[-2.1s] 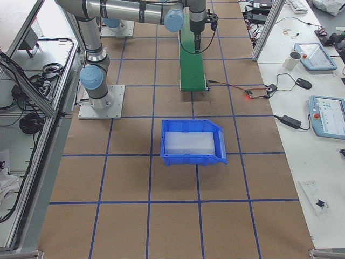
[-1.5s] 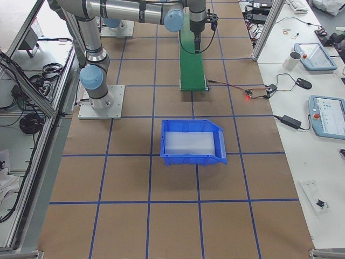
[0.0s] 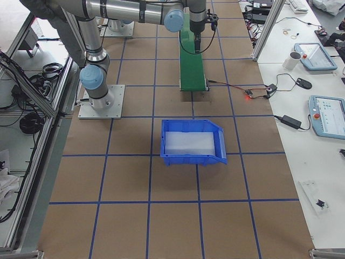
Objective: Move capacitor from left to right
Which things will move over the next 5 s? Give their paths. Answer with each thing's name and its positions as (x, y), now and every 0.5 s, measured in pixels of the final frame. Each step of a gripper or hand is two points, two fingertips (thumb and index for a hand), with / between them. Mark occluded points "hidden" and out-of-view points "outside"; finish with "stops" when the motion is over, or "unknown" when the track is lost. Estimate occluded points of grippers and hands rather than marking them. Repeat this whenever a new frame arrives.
robot's right gripper: (197, 43)/(197, 54) (197, 42)/(197, 53) (198, 41)/(198, 52) (198, 40)/(198, 51) (197, 38)/(197, 48) (192, 38)/(191, 49) (190, 39)/(189, 49) (191, 39)/(191, 49) stops

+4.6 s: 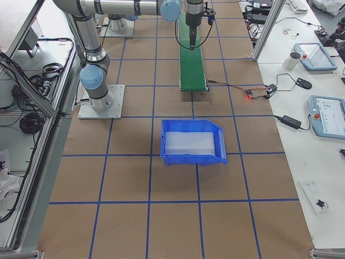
robot's left gripper: outside outside outside outside outside outside outside (195, 4)/(196, 6) (194, 9)/(195, 11) (192, 13)/(193, 15) (191, 17)/(192, 19)

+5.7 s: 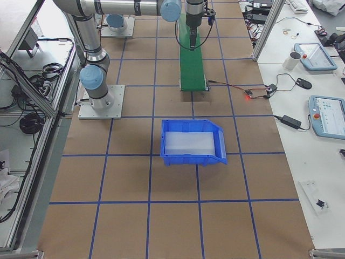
human hand on the right: outside outside outside (36, 37)/(39, 39) (32, 59)/(35, 61) (28, 87)/(30, 89) (24, 114)/(26, 116) (30, 127)/(33, 128) (36, 139)/(39, 141) (38, 146)/(40, 148) (37, 148)/(37, 152)
robot's left gripper: (188, 16)/(190, 20) (189, 3)/(192, 10) outside/(194, 2) outside outside outside outside outside outside outside outside/(195, 0)
robot's right gripper: (193, 40)/(192, 50) (193, 40)/(192, 50) (193, 40)/(193, 50) (195, 42)/(195, 52) (198, 44)/(200, 55) (197, 49)/(199, 59) (195, 50)/(197, 61) (193, 54)/(195, 66) (193, 58)/(195, 70) (193, 60)/(195, 72) (193, 62)/(195, 73)

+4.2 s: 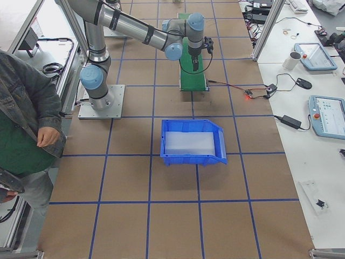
small dark cylindrical capacitor: hidden hidden hidden hidden hidden (194, 67) (194, 69) (194, 71) (194, 75) (194, 82) (194, 90)
human hand on the right: (38, 145)/(42, 146) (37, 147)/(38, 150) (36, 149)/(35, 154) (35, 151)/(32, 158) (36, 151)/(32, 159) (36, 152)/(32, 159) (36, 153)/(33, 160) (37, 154)/(33, 161) (37, 154)/(34, 161) (39, 155)/(35, 160) (40, 155)/(37, 160)
robot's left gripper: outside outside/(196, 1) outside stops
robot's right gripper: (193, 59)/(195, 71) (193, 61)/(195, 72) (195, 61)/(196, 73) (195, 60)/(197, 72) (195, 61)/(197, 73) (194, 62)/(196, 74) (196, 65)/(197, 76) (195, 71)/(196, 76) (196, 71)/(196, 75) (195, 75)/(196, 79) (195, 89)/(196, 94)

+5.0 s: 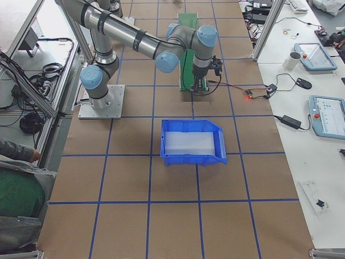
small dark cylindrical capacitor: (195, 88) (189, 106) (184, 124) (185, 132) (187, 139) (188, 143) stops
robot's right gripper: (195, 87)/(196, 92) (191, 109)/(190, 113) (184, 124)/(184, 129) (187, 135)/(187, 140) (187, 141)/(187, 146) (187, 143)/(187, 148) (192, 137)/(193, 146) (196, 130)/(196, 145) (196, 120)/(196, 136) (199, 95)/(200, 110) (202, 66)/(203, 78)

